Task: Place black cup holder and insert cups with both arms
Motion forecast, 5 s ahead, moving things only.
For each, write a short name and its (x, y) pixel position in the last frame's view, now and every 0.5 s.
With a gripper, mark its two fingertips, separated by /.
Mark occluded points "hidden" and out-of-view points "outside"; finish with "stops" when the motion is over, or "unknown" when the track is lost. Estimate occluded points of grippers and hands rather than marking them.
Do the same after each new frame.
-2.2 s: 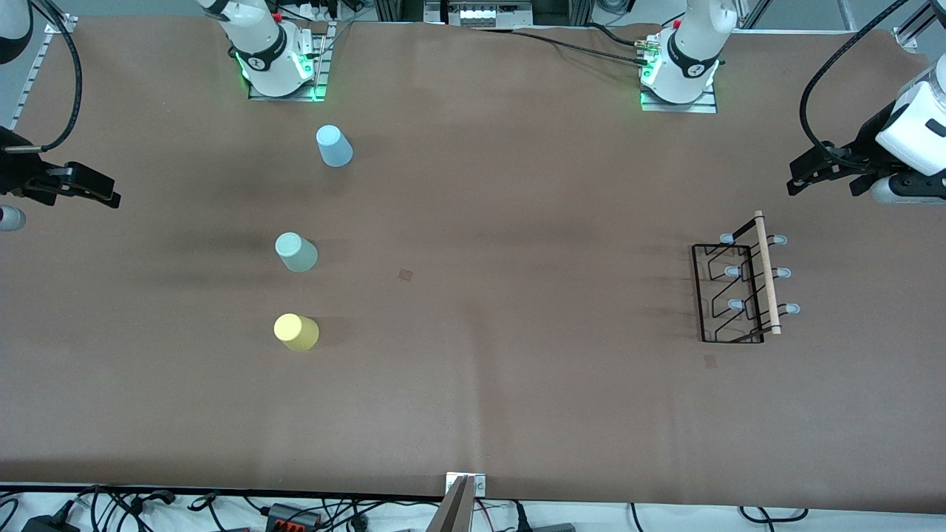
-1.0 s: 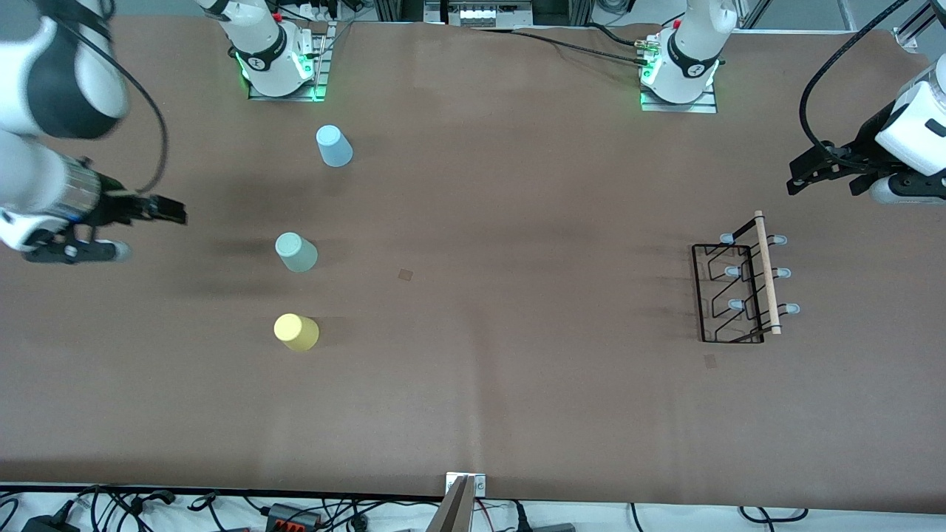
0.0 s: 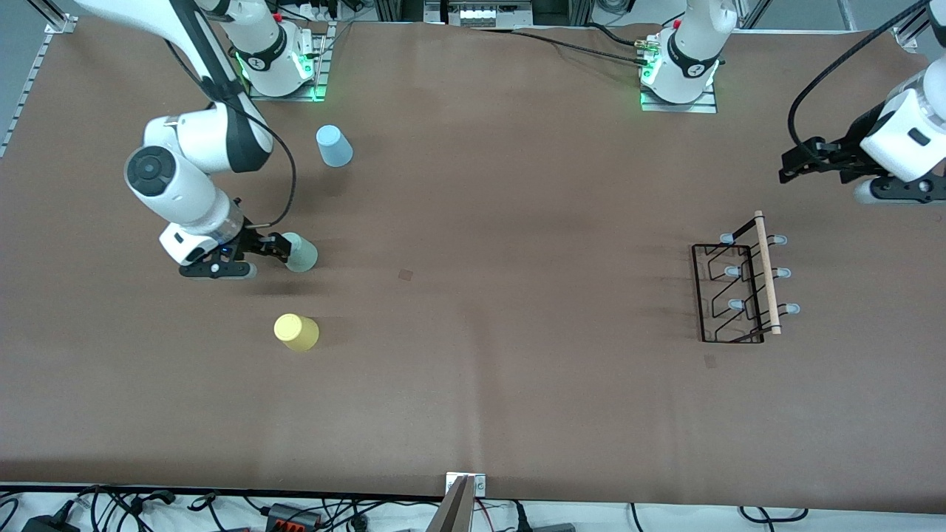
black wire cup holder with wooden handle: (742, 284) (742, 284) (742, 284) (742, 284) (702, 279) (652, 273) (601, 267) (551, 259) (519, 257) stops
pale green cup: (296, 253) (296, 253) (296, 253) (296, 253) (295, 253) (294, 255) (293, 256) (271, 249) (248, 231) (269, 204) (361, 186)
robot's left gripper: (782, 177)/(838, 177) (775, 213)/(826, 213) (754, 271)/(801, 273) (748, 267)/(774, 268) (757, 267)/(764, 267) (744, 265)/(752, 266) (625, 244)/(633, 245) (540, 230)/(547, 230) (513, 234)/(521, 234) (501, 235)/(528, 234) (590, 261)/(642, 263)
robot's right gripper: (243, 261)/(284, 260) (255, 260)/(294, 260) (266, 256)/(305, 257) (268, 252)/(306, 253) (268, 252)/(307, 253) (273, 252)/(304, 253) (275, 254)/(301, 254) (256, 249)/(284, 249) (224, 223)/(255, 225) (236, 198)/(264, 202) (344, 170)/(370, 184)

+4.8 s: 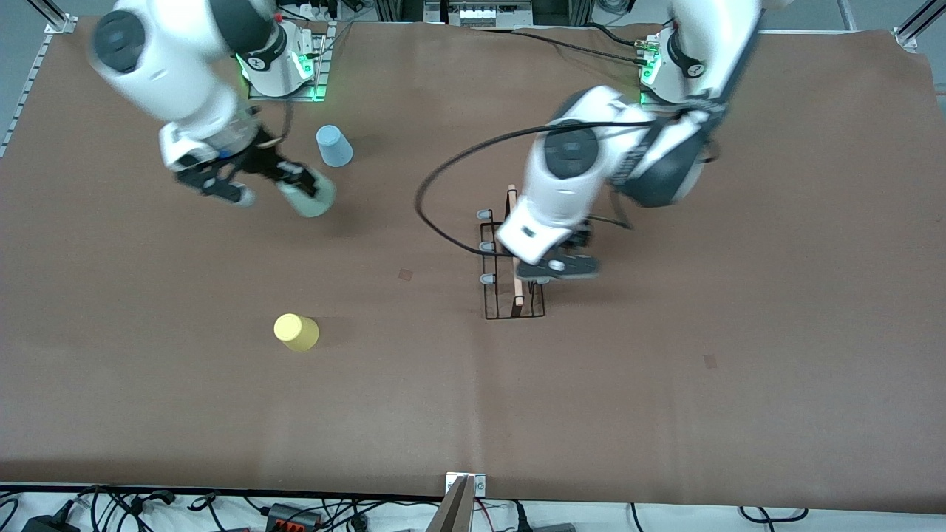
pale green cup: (306, 192) (420, 179) (481, 186) (485, 195) (479, 201) (480, 205) (481, 210) (482, 209) (481, 208) (482, 212) (485, 219)
robot's left gripper: (521, 253)/(566, 250) (663, 260)/(716, 266) (738, 245)/(796, 249) (730, 190)/(787, 195) (751, 203)/(811, 206) (761, 198)/(821, 201) (771, 193)/(831, 195) stops
robot's right gripper: (286, 184)/(313, 194) (401, 167)/(425, 184) (469, 175)/(491, 191) (471, 180)/(493, 196) (464, 188)/(487, 204) (464, 198)/(486, 214) (467, 199)/(489, 215) (467, 196)/(490, 212) (464, 194)/(486, 210) (459, 191)/(491, 212) (404, 212)/(441, 231)

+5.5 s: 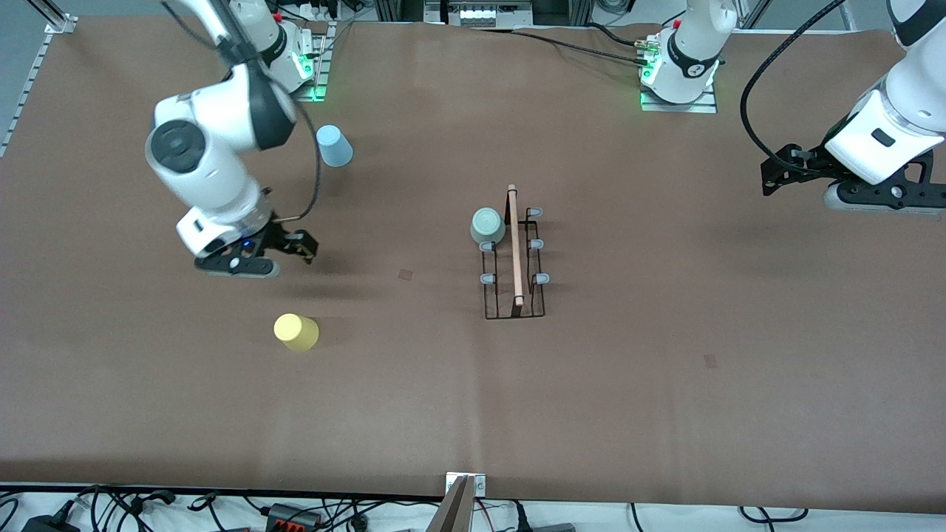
yellow cup: (296, 332) (296, 332) (296, 332) (296, 332) (296, 332) (295, 331) (327, 314) (389, 284) (451, 254) (474, 260) (479, 268)
robot's right gripper: (265, 257)/(309, 260) (250, 301)/(292, 292) (264, 331)/(304, 322) (269, 333)/(308, 324) (274, 340)/(312, 332) (279, 341)/(311, 333) (267, 312)/(297, 309) (380, 248)/(409, 255) (447, 234)/(476, 243) (455, 259)/(483, 267) (462, 268)/(490, 275)

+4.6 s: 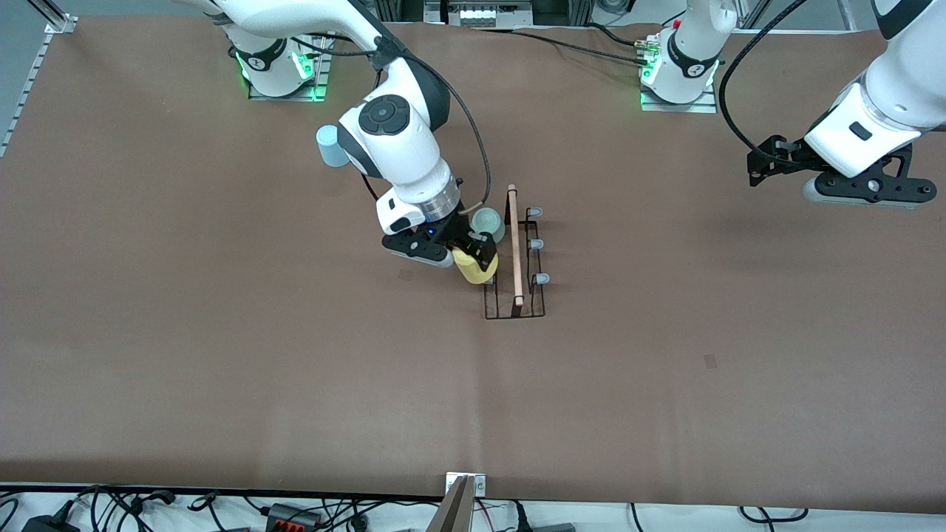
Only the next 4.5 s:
yellow cup: (475, 262) (479, 269) (484, 274) (489, 287) stops
robot's left gripper: (753, 181)/(814, 185) (755, 180)/(816, 184) (759, 181)/(820, 184) (759, 181)/(820, 184) (759, 181)/(820, 184) (760, 181)/(821, 184) (761, 181)/(822, 184) (767, 182)/(828, 184) stops
robot's right gripper: (456, 261)/(485, 268) (462, 268)/(490, 275) (467, 272)/(494, 279) (454, 276)/(492, 285) (348, 275)/(390, 288) (176, 222)/(224, 237) (16, 167)/(70, 185) (26, 173)/(83, 186) (30, 184)/(88, 195) (16, 177)/(75, 189)

